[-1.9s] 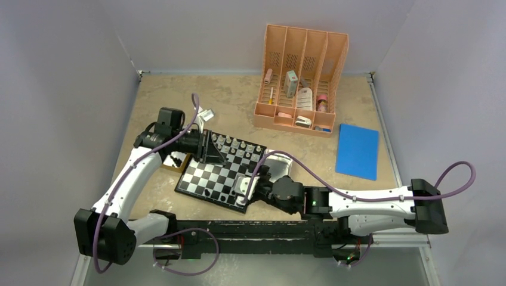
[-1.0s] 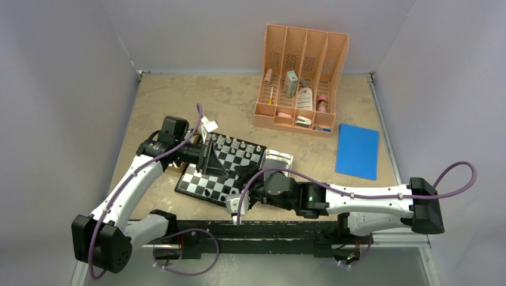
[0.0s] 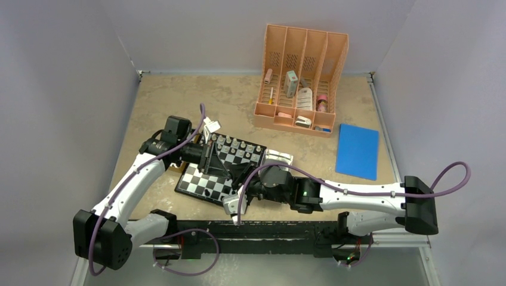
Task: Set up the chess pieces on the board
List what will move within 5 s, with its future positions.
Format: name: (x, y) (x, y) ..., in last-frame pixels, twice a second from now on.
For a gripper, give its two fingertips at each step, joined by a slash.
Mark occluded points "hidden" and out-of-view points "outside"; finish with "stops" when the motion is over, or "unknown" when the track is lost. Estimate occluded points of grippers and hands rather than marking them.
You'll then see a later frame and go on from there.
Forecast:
black chess piece: (230, 175) (230, 175) (231, 177) (227, 185) (228, 180) (232, 169) (229, 170) (229, 167) (228, 167) (228, 166) (227, 163)
robot's left gripper: (230, 175)/(231, 176) (230, 175)/(231, 175) (230, 170)/(232, 170) (222, 142)/(226, 145) (221, 142)/(225, 145) (226, 153)/(227, 158) (229, 156)/(229, 161) (229, 160)/(229, 165) (229, 162)/(229, 165) (228, 163)/(228, 166) (226, 160)/(227, 162)
robot's right gripper: (230, 175)/(227, 167) (229, 175)/(228, 171) (229, 174)/(229, 170) (233, 185)/(234, 182) (234, 179)/(235, 175) (235, 171)/(237, 169) (231, 173)/(232, 170) (230, 171)/(232, 168) (230, 169)/(231, 167) (228, 167)/(230, 165) (227, 168)/(234, 161)

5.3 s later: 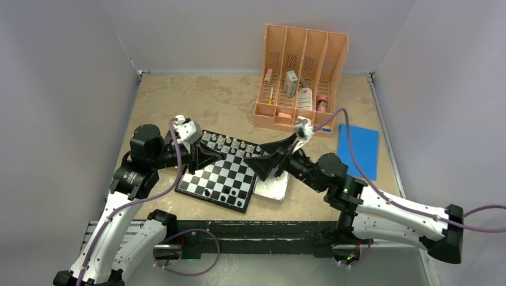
black chess piece: (225, 157) (228, 170) hidden hidden hidden hidden hidden hidden hidden hidden (233, 192)
robot's left gripper: (221, 155)/(222, 156) (230, 168)/(230, 168) (235, 195)/(236, 195) (232, 193)/(234, 194) (231, 198)/(232, 199) (233, 198)/(234, 199) (232, 198)/(234, 198) (231, 198)/(233, 199) (230, 199)/(233, 200) (230, 199)/(234, 201) (230, 183)/(245, 189)
robot's right gripper: (245, 158)/(259, 145) (268, 147)/(286, 140) stops

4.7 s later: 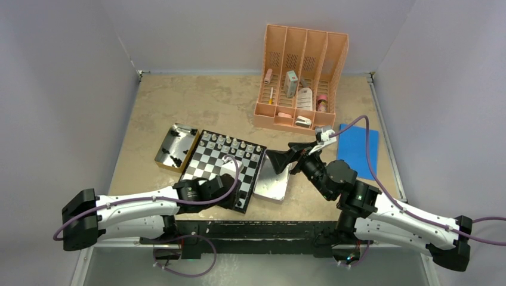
robot's left gripper: (233, 196)/(238, 198) (226, 165)/(248, 173) (227, 173)/(234, 174) (233, 197)/(238, 198) (232, 196)/(237, 197) (231, 197)/(235, 198) (231, 197)/(235, 198) (231, 197)/(235, 198) (230, 197)/(234, 198) (229, 196)/(235, 198) (226, 160)/(236, 161)

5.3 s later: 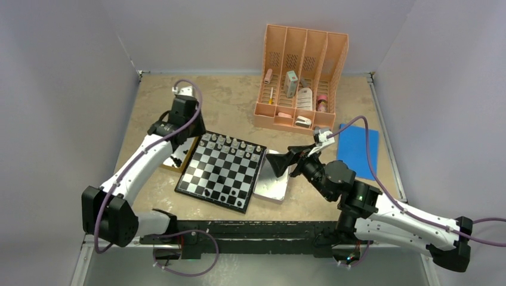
black chess pawn: hidden (175, 134) (175, 134) (175, 134) (175, 134) hidden hidden hidden (185, 134) (197, 142) (205, 162)
robot's left gripper: (198, 129)/(204, 127) (175, 131)/(181, 127) (172, 129)/(176, 125) (173, 134)/(177, 129) (174, 136)/(178, 130) (174, 138)/(178, 132) (175, 137)/(178, 134) (176, 134)/(176, 133) (178, 132)/(179, 131) (202, 140)/(204, 140) (207, 165)/(208, 164)

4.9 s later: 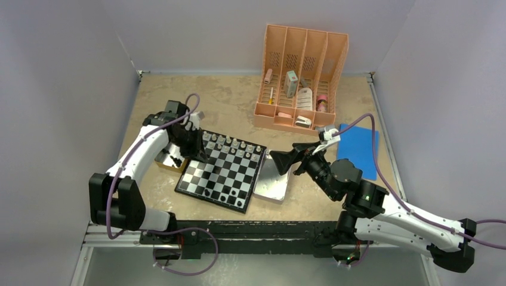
black chess pawn: (206, 160) (202, 175) (197, 179) (195, 183) (195, 186) stops
robot's left gripper: (206, 160)/(208, 160) (202, 174)/(204, 174) (198, 178)/(200, 178) (197, 184)/(199, 184) (198, 187)/(200, 187) (195, 191)/(197, 191) (193, 192)/(195, 192) stops

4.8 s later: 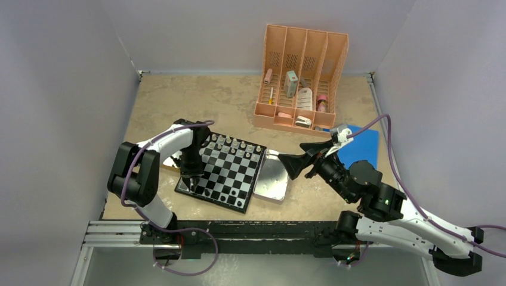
robot's left gripper: (191, 190)/(194, 190) (188, 190)/(192, 190) (194, 182)/(198, 181) (196, 166)/(201, 165) (197, 181)/(200, 180) (195, 183)/(197, 183) (194, 183)/(196, 183) (191, 185)/(193, 185) (193, 172)/(197, 172) (178, 137)/(187, 135) (169, 139)/(177, 131)

